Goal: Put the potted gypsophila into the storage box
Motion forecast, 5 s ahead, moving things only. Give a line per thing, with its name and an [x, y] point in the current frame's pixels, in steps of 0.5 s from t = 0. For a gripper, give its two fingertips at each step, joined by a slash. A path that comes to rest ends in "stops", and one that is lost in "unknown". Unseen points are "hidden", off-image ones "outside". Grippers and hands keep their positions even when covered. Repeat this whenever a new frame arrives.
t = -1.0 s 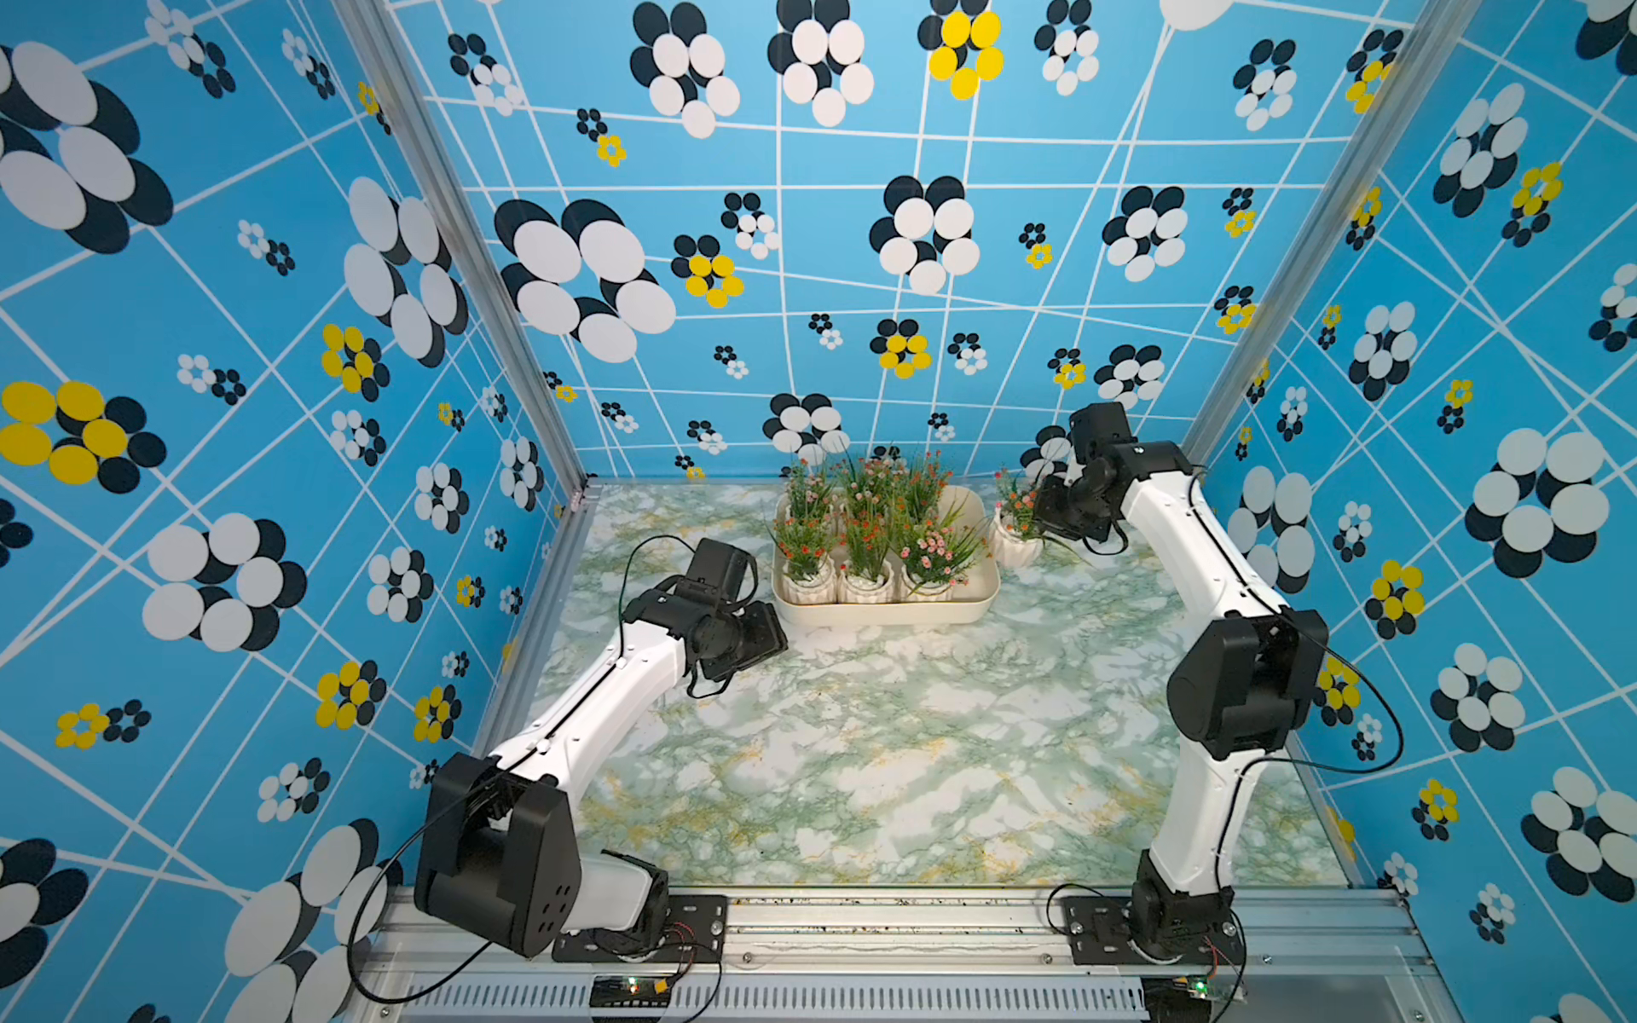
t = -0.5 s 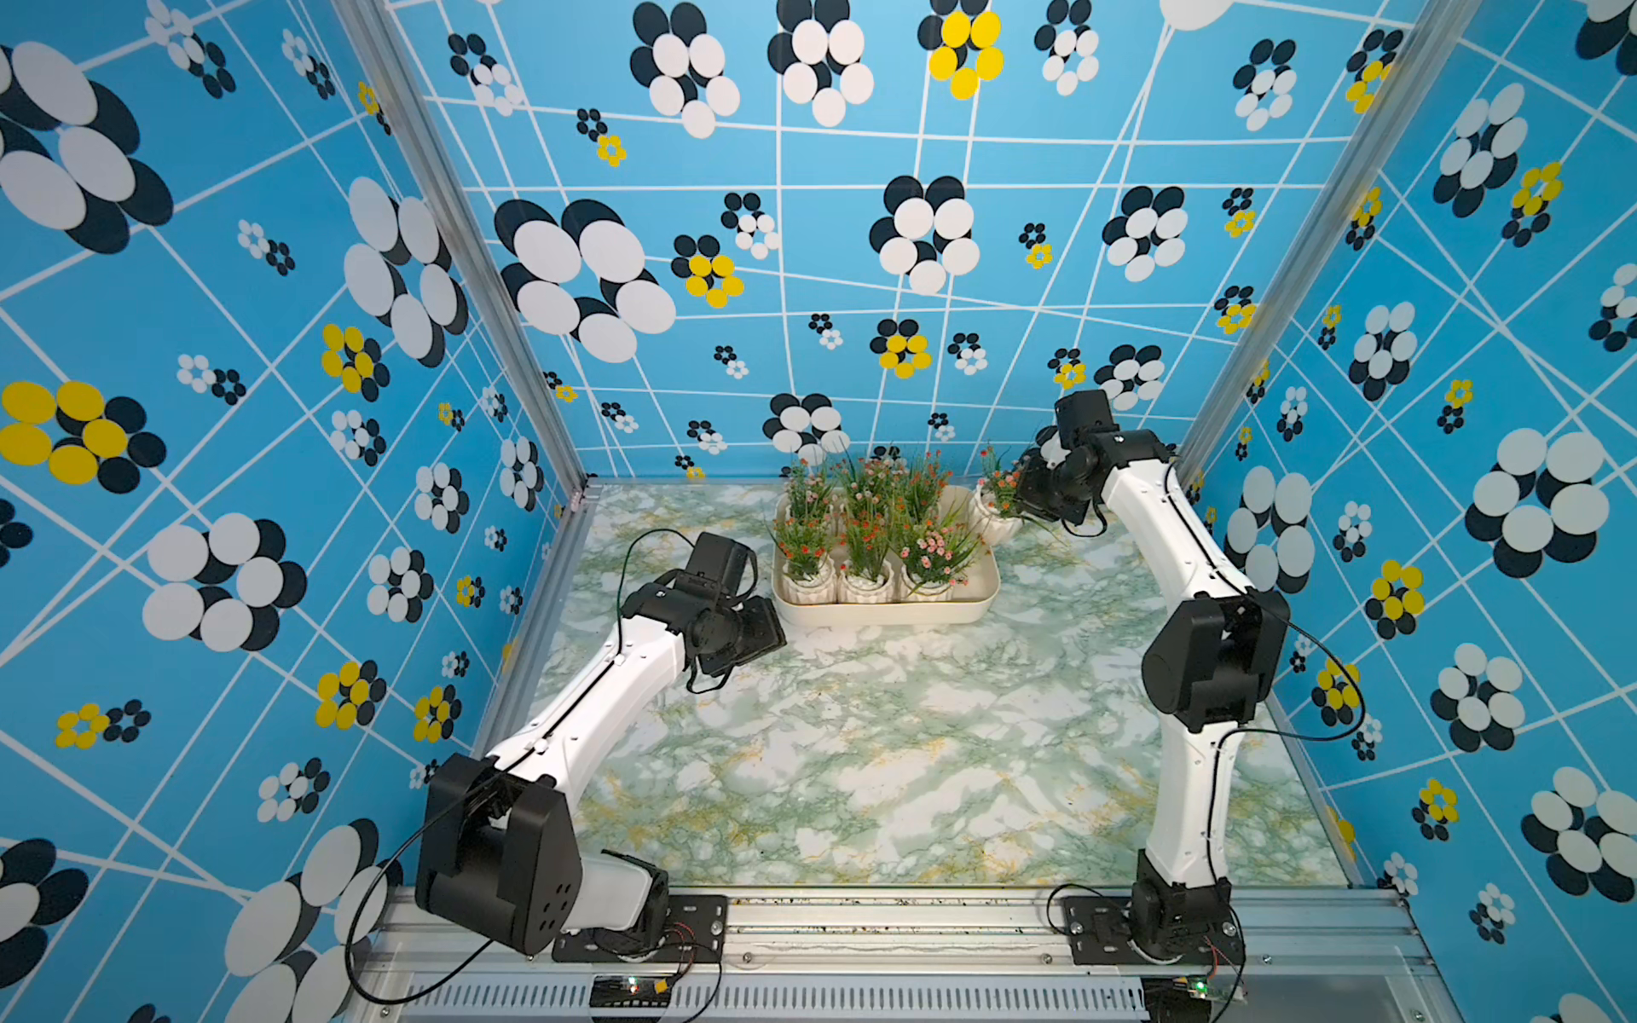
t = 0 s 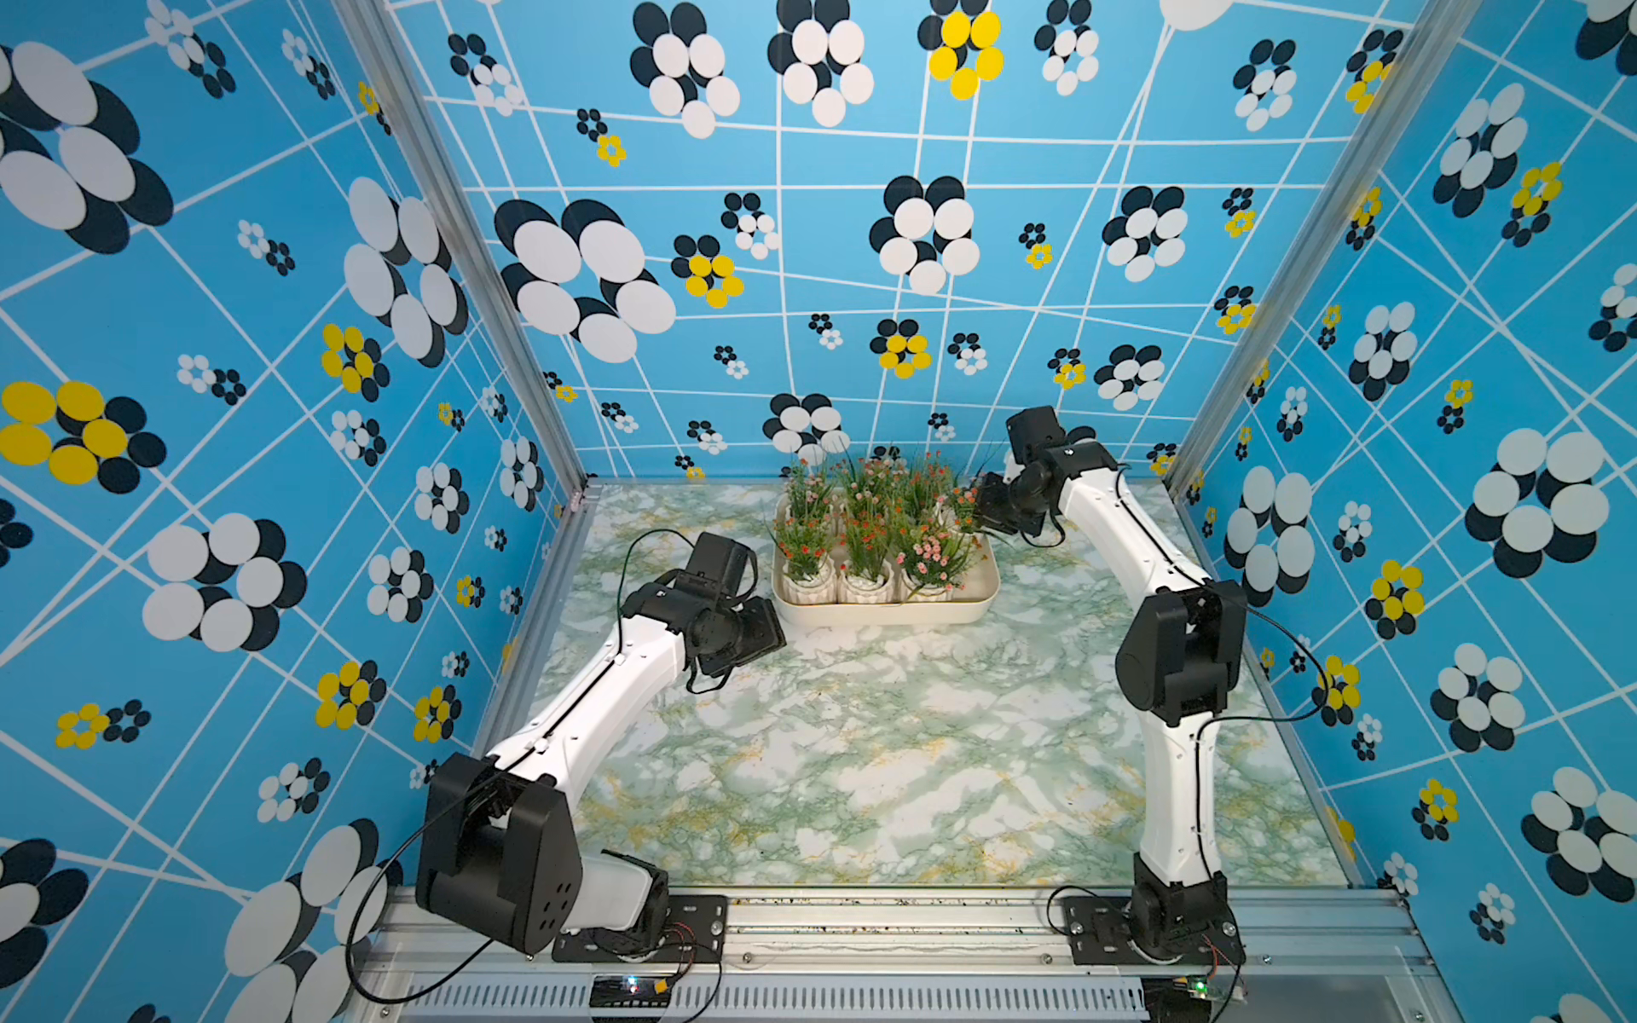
robot's left gripper: [744, 654]/[782, 636] [744, 654]/[782, 636] [744, 655]/[783, 637] [746, 658]/[785, 640] [749, 657]/[787, 639] [749, 658]/[788, 640] [742, 636]/[788, 612] [694, 615]/[749, 580] [640, 596]/[700, 567] [645, 627]/[704, 615] [654, 608]/[712, 605]
robot's right gripper: [982, 519]/[984, 520] [985, 520]/[988, 521] [992, 526]/[995, 527] [989, 532]/[992, 534] [983, 539]/[985, 540] [979, 536]/[990, 541] [1011, 497]/[1033, 507] [1036, 510]/[1099, 530] [1090, 553]/[1161, 575] [1089, 583]/[1159, 601] [1081, 591]/[1148, 606]

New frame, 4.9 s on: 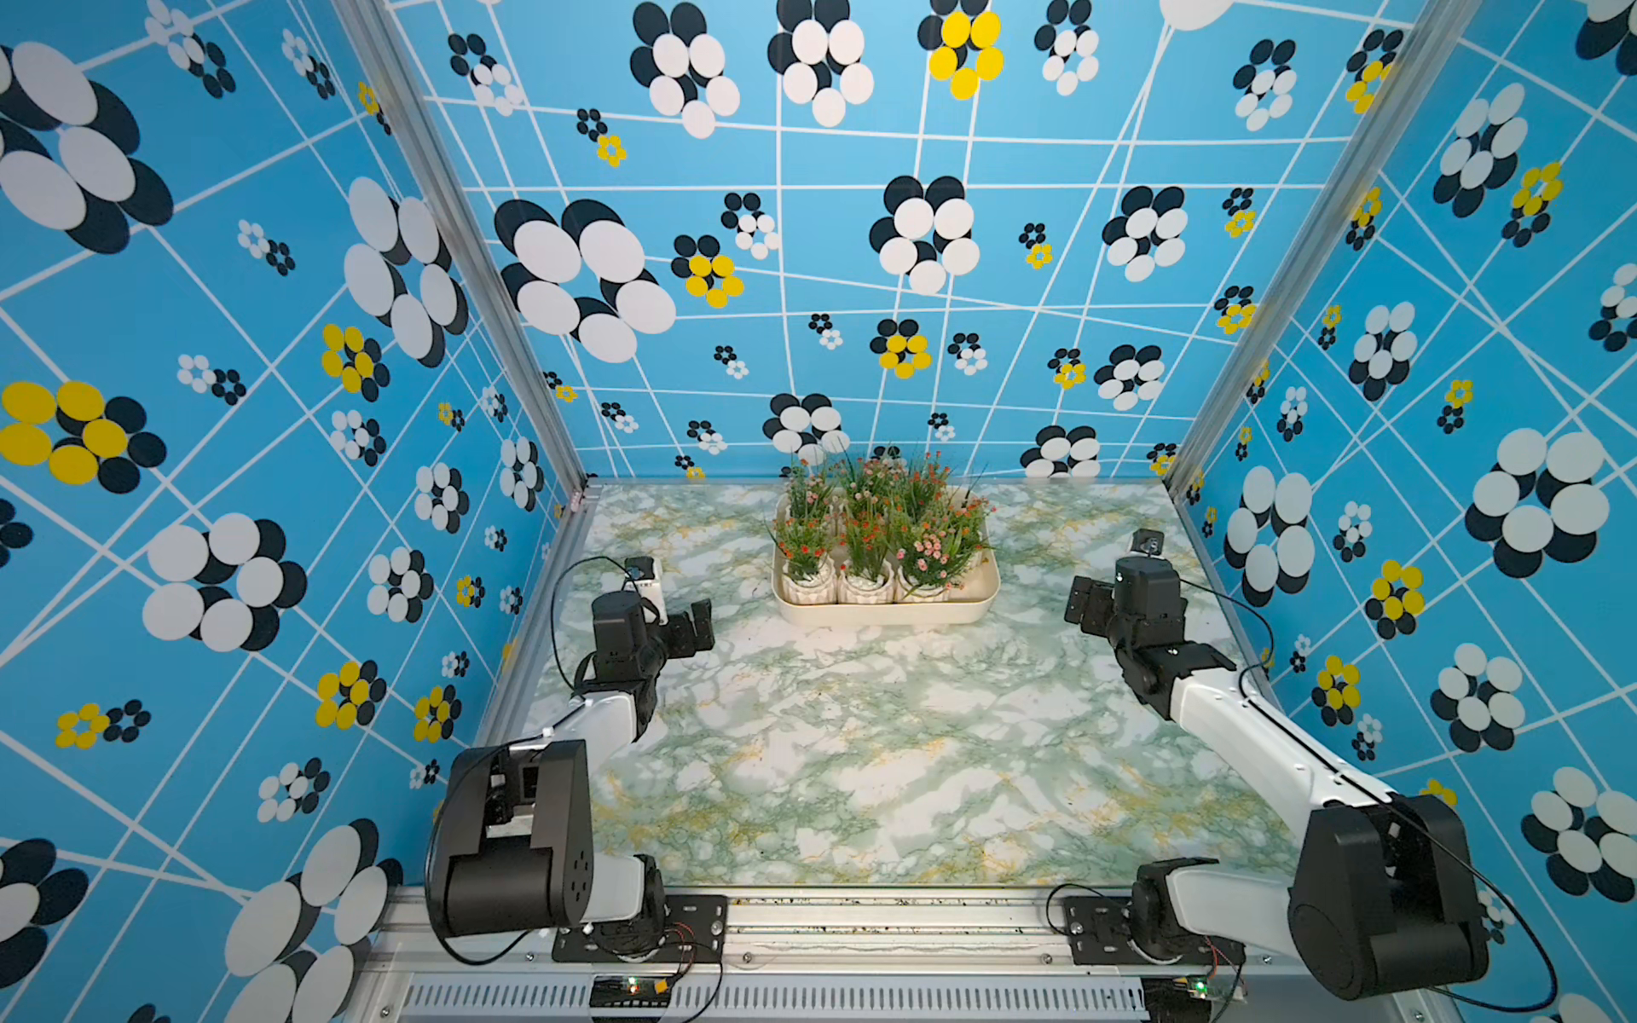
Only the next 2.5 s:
robot's right gripper: [1082, 585]/[1151, 600] [1074, 600]/[1141, 612] [1078, 619]/[1143, 630] [1066, 616]/[1127, 623] [1068, 612]/[1129, 619] unknown

